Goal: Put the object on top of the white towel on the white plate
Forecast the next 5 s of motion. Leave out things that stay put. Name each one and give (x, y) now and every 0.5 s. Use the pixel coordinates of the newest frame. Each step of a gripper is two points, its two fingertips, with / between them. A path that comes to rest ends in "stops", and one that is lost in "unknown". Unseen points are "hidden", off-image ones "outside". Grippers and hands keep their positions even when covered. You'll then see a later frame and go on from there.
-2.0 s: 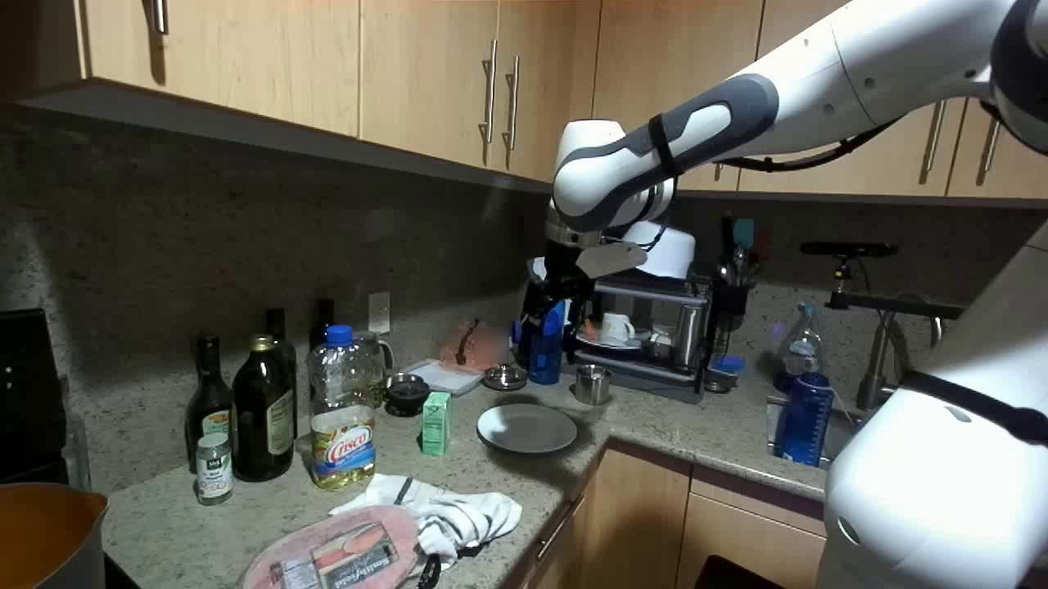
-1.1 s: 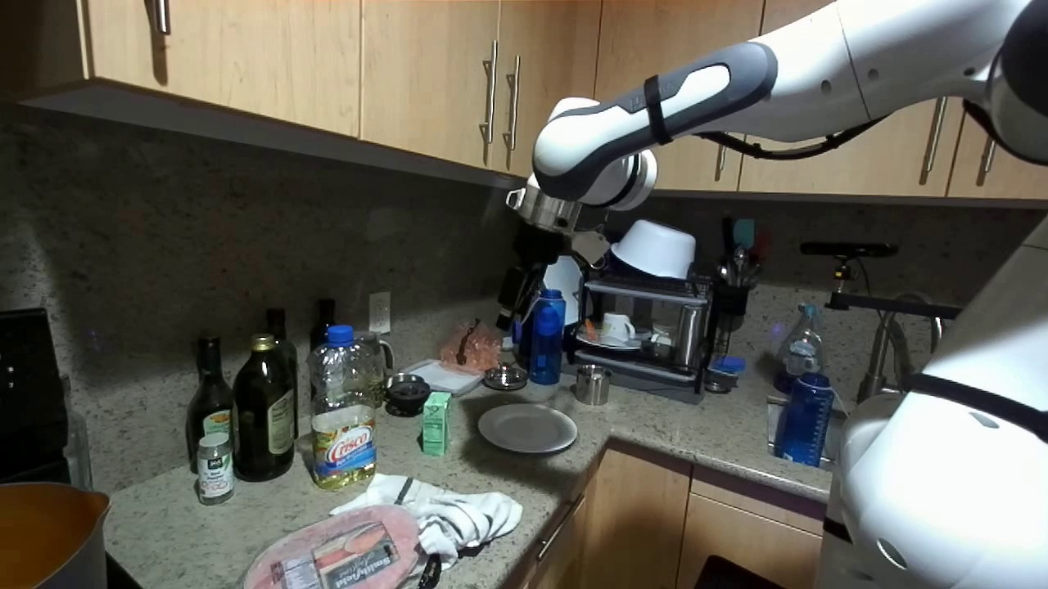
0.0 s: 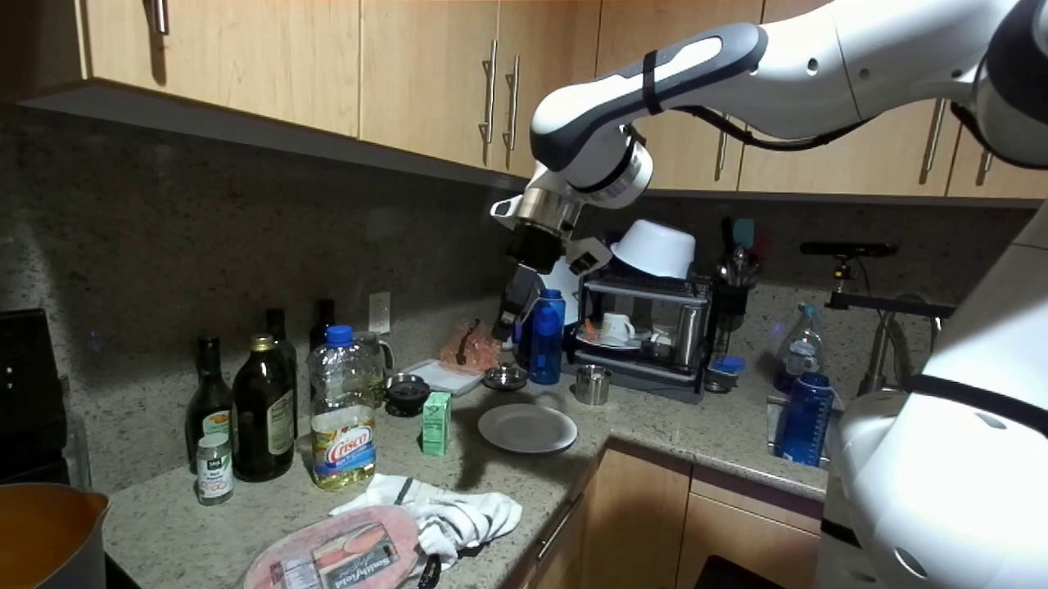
gripper: (496, 337)/(499, 340) (449, 332)/(463, 310) (416, 352)/(427, 308) (419, 373)/(423, 332) (426, 395)/(421, 360) (426, 414)/(420, 379) (422, 436)/(415, 401) (426, 484)/(415, 451) (433, 499)/(417, 474) (427, 517)/(408, 495) (426, 519)/(407, 497)

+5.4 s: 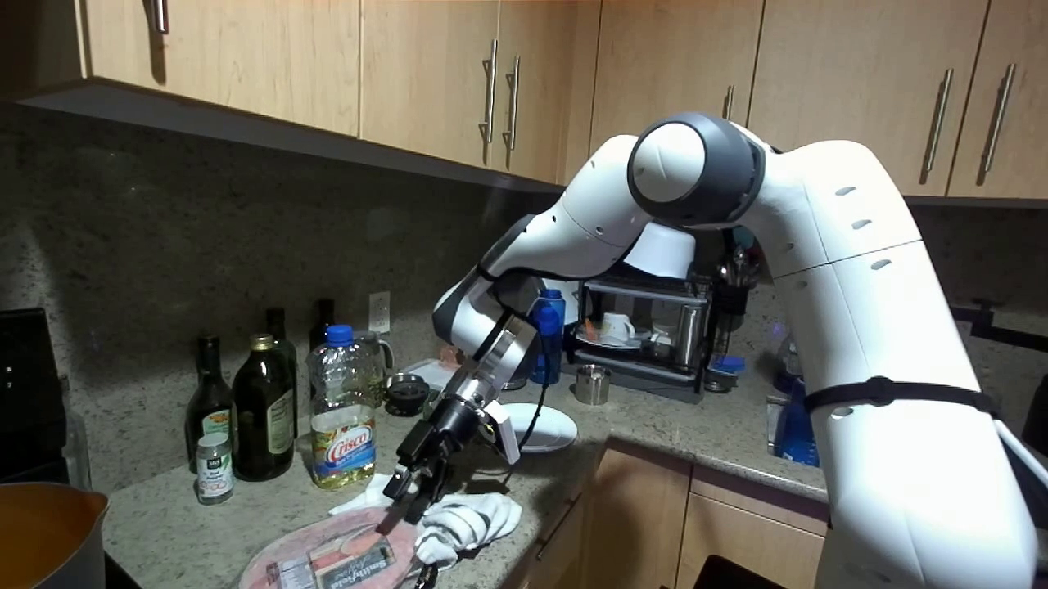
pink packaged ham: (331, 561) (332, 561) (331, 563) (318, 570) (306, 578) (297, 577) (289, 574) (283, 572) stops
white towel with dark stripes: (416, 527) (416, 527) (414, 528) (407, 533) (400, 538) (396, 541) stops
gripper: (412, 521)/(394, 499) (386, 530)/(368, 512) (415, 505)/(397, 487) (414, 521)/(394, 503) (391, 539)/(370, 517) (376, 551)/(355, 529) (371, 534)/(350, 512) (361, 510)/(340, 489) (360, 511)/(342, 486) (345, 516)/(329, 486) (347, 519)/(327, 488)

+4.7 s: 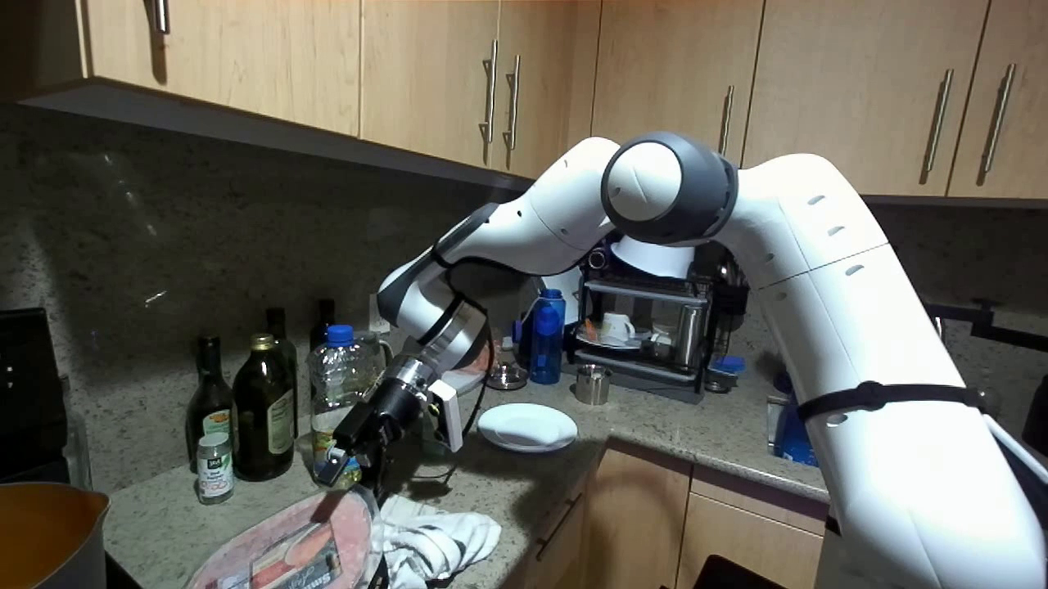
pink packaged ham: (283, 563) (285, 567) (292, 577) (298, 586) (298, 587) (298, 587) (295, 584) (293, 579) (289, 574) (285, 569) (282, 564)
gripper: (345, 518)/(327, 487) (350, 522)/(329, 491) (366, 536)/(340, 511) (373, 543)/(346, 525) (381, 548)/(354, 536) (378, 555)/(351, 543) (368, 563)/(341, 549) (363, 554)/(337, 537) (353, 545)/(326, 527) (345, 535)/(313, 521) (342, 526)/(307, 520)

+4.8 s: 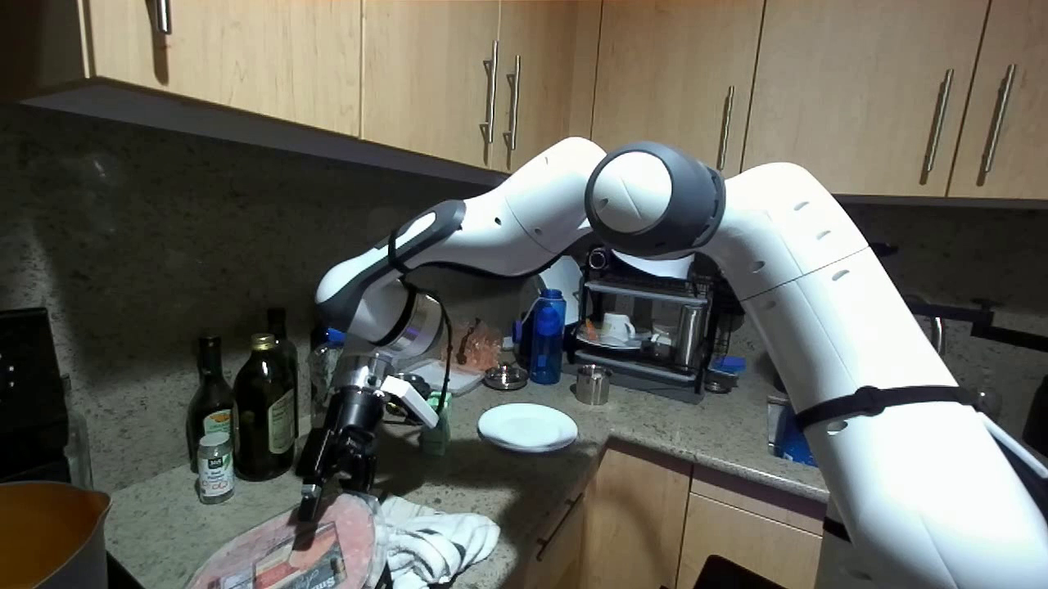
pink packaged ham: (283, 566) (281, 561) (277, 555) (274, 551) (274, 550) (275, 551) (282, 557) (289, 561) (291, 560) (311, 541) (337, 515)
gripper: (344, 530)/(310, 522) (339, 522)/(306, 519) (325, 523)/(311, 523) (319, 520)/(310, 520) (318, 512)/(310, 513) (323, 482)/(315, 482) (341, 504)/(334, 503) (346, 511)/(340, 510) (349, 510)/(343, 510) (351, 483)/(345, 481) (376, 448)/(371, 444)

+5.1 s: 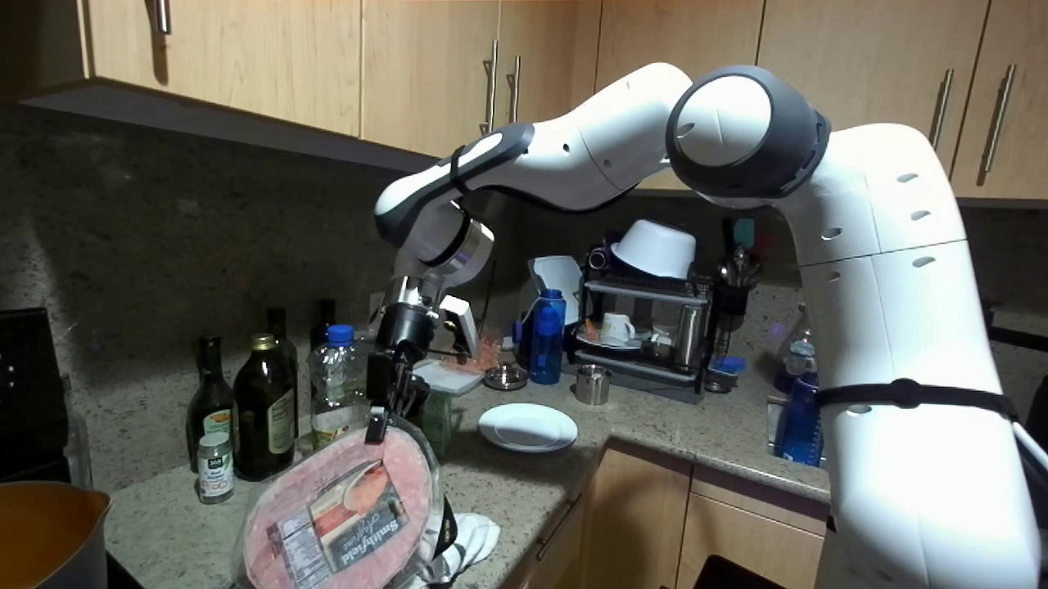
pink packaged ham: (341, 512) (367, 496) (399, 474) (420, 451) (431, 446) (435, 445) (467, 399) (486, 374) (507, 366) (514, 372) (518, 383)
gripper: (379, 446)/(374, 442) (405, 430)/(401, 425) (444, 415)/(441, 408) (471, 402)/(469, 395) (479, 403)/(477, 397) (480, 406)/(478, 400) (507, 370)/(504, 364) (525, 354)/(523, 347) (549, 351)/(548, 344) (553, 364)/(551, 357) (551, 379)/(550, 372)

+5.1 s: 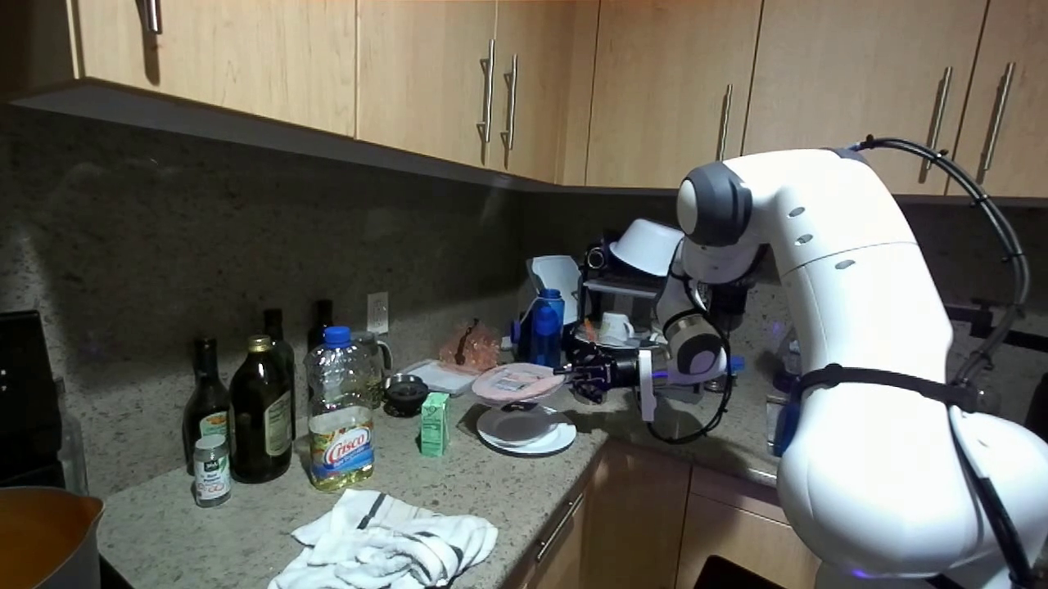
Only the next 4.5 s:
pink packaged ham: (519, 386) (530, 398) (537, 409) (534, 417) (532, 420) stops
gripper: (556, 382)/(555, 375) (569, 396)/(568, 388) (581, 405)/(580, 398) (574, 412)/(573, 404) (571, 415)/(570, 408) stops

